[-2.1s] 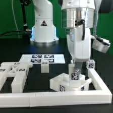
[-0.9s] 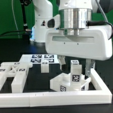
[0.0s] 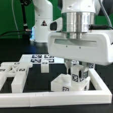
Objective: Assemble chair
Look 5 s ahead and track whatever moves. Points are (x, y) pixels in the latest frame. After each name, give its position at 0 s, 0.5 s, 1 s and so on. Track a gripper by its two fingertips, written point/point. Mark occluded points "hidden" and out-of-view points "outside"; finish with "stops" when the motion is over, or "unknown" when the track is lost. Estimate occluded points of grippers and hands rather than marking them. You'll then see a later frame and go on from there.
white chair seat: (70, 84) (75, 84) (75, 84) (75, 84) (75, 84) (76, 85) (77, 85) (77, 85) (75, 84) stops
white tagged chair leg: (78, 77) (85, 78) (86, 78) (86, 78) (87, 78) (87, 78) (88, 78) (89, 78) (86, 78) stops
robot gripper: (69, 74)/(84, 78) (80, 73)/(86, 78) (83, 73)/(82, 78) (78, 73)/(91, 78) (74, 74)/(99, 79) (77, 76)/(97, 79) (83, 76)/(90, 80) (88, 75)/(86, 80) (86, 75)/(85, 82) (80, 72)/(92, 81) (77, 66)/(90, 72)

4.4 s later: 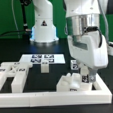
robot gripper: (81, 74)/(92, 82) (78, 67)/(90, 73) (75, 61)/(88, 65) (63, 54)/(84, 56) (56, 57)/(82, 57) (49, 59)/(75, 59) (34, 62)/(59, 62) (31, 62)/(55, 62) (32, 63)/(56, 63) (33, 65)/(56, 65) (33, 66)/(56, 67)

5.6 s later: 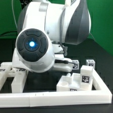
white tagged chair leg: hidden hidden (43, 62) (40, 50) (52, 44) (54, 46) (56, 48) (58, 50) (59, 53) (62, 57) (66, 62)
robot gripper: (37, 67)/(52, 68) (40, 67)/(49, 68) (37, 61)/(48, 63) (33, 50)/(45, 52) (44, 40)/(58, 42) (45, 41)/(60, 42) (47, 41)/(63, 42) (49, 41)/(65, 42) (50, 43)/(66, 43) (54, 47)/(69, 47) (59, 52)/(74, 53)

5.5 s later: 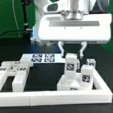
white tagged chair leg: (71, 68) (63, 69) (64, 70) (65, 72) (65, 73) stops
robot gripper: (64, 58)/(80, 58) (56, 59)/(73, 60) (57, 60)/(73, 61) (58, 62)/(73, 63) (58, 63)/(74, 64) (53, 63)/(79, 65) (51, 63)/(78, 65) (50, 64)/(77, 66) (49, 64)/(75, 67) (54, 64)/(72, 68) (59, 64)/(69, 69)

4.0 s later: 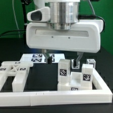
white chair seat: (75, 83) (75, 83) (76, 84) (80, 84) (80, 84) (80, 84) (81, 84) (82, 85) (83, 85) stops
white tagged chair leg: (87, 76) (87, 76) (88, 76) (93, 76) (93, 76) (93, 76) (93, 76) (95, 76) (96, 77) stops
white tagged chair leg: (64, 73) (64, 73) (64, 73) (69, 74) (69, 73) (69, 73) (69, 74) (72, 75) (73, 75) (72, 76) (72, 76)
robot gripper: (49, 64)/(75, 67) (54, 64)/(72, 68) (59, 64)/(69, 69) (66, 65)/(71, 71) (61, 64)/(80, 72) (53, 68)/(80, 71) (57, 69)/(76, 71) (64, 69)/(72, 73) (69, 69)/(71, 74) (63, 67)/(80, 75) (61, 70)/(86, 74)

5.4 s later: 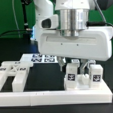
robot gripper: (63, 72)/(82, 75) (66, 70)/(77, 75) (71, 71)/(74, 76) (61, 71)/(85, 78) (56, 74)/(85, 77) (62, 74)/(77, 77) (66, 72)/(73, 77) (65, 72)/(74, 77) (59, 72)/(80, 77) (58, 72)/(81, 78) (64, 73)/(75, 78)

